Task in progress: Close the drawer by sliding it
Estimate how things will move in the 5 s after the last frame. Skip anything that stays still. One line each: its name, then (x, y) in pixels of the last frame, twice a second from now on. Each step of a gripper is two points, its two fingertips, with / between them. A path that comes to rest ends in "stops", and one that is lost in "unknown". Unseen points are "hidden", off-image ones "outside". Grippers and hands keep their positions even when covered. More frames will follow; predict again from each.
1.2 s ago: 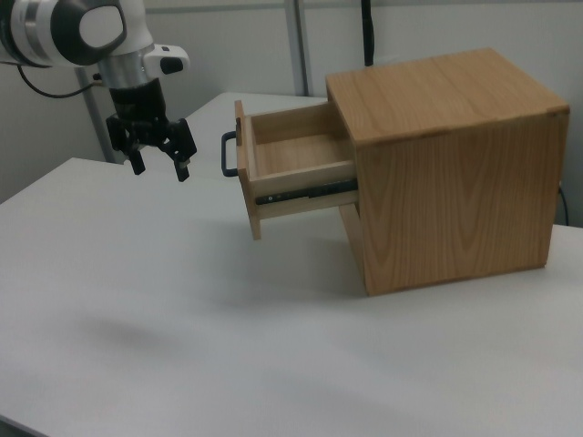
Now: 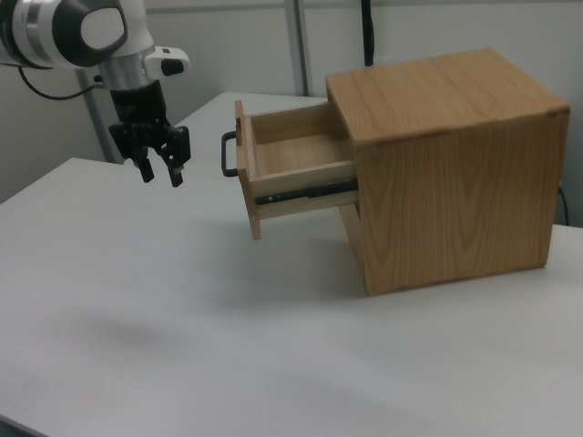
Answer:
wooden drawer with black handle: (299, 164) (299, 164) (299, 164) (310, 162) (335, 158) (362, 153) (387, 148) stops
gripper: (179, 184)/(152, 181) (169, 189)/(168, 189) (190, 186)/(189, 186) (225, 182)/(225, 182) (260, 176)/(260, 176) (307, 166)/(307, 165) (327, 162)/(326, 161) (330, 162)/(330, 161) (309, 165)/(309, 164) (227, 178)/(226, 178) (173, 190)/(173, 190)

